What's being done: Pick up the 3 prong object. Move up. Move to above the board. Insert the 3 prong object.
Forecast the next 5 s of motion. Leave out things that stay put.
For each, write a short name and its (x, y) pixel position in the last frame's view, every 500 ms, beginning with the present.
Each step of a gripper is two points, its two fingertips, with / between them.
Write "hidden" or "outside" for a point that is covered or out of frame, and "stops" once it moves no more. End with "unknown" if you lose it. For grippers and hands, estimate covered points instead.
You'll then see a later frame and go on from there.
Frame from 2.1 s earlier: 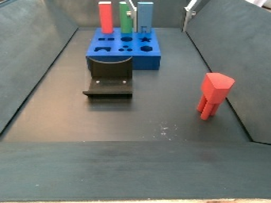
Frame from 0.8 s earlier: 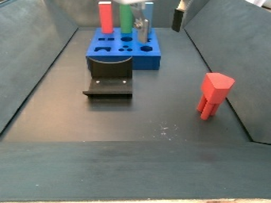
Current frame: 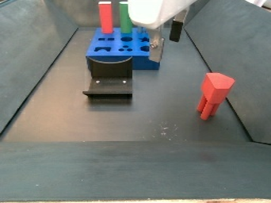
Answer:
red three-prong object: (215, 94) (215, 94) (215, 94) (215, 94) (215, 94) (215, 94) (215, 94) (215, 94) (215, 94) (217, 90) (222, 78)
gripper: (158, 59)/(174, 42) (159, 72)/(174, 53) (162, 85)/(176, 64) (175, 94)/(187, 73) (186, 97)/(197, 75) (193, 100)/(202, 78) (199, 104)/(208, 81) (210, 102)/(213, 91) (213, 101)/(216, 90) (210, 102)/(214, 91) (218, 84)/(222, 74)

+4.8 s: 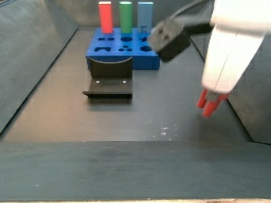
red three-prong object: (218, 86) (229, 65) (244, 36) (259, 10) (259, 3) hidden hidden hidden hidden hidden hidden
gripper: (213, 94)/(217, 83) (223, 76)/(226, 66) (240, 46)/(243, 37) (263, 6)/outside outside outside outside outside outside outside outside

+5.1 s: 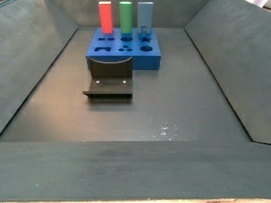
red three-prong object: hidden hidden hidden hidden hidden (143, 0) (137, 1) (133, 6) (128, 13) (123, 20) (123, 26)
gripper: outside outside outside outside outside outside outside (124, 4)/(137, 2) (120, 13)/(132, 11) (115, 18)/(128, 15) (115, 26)/(127, 24)

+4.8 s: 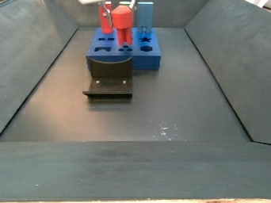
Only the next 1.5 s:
red three-prong object: (123, 24) (124, 30) (126, 35) (127, 38)
gripper: (115, 25)/(127, 22) (115, 31)/(127, 28) (117, 37)/(128, 35) (120, 40)/(131, 38)

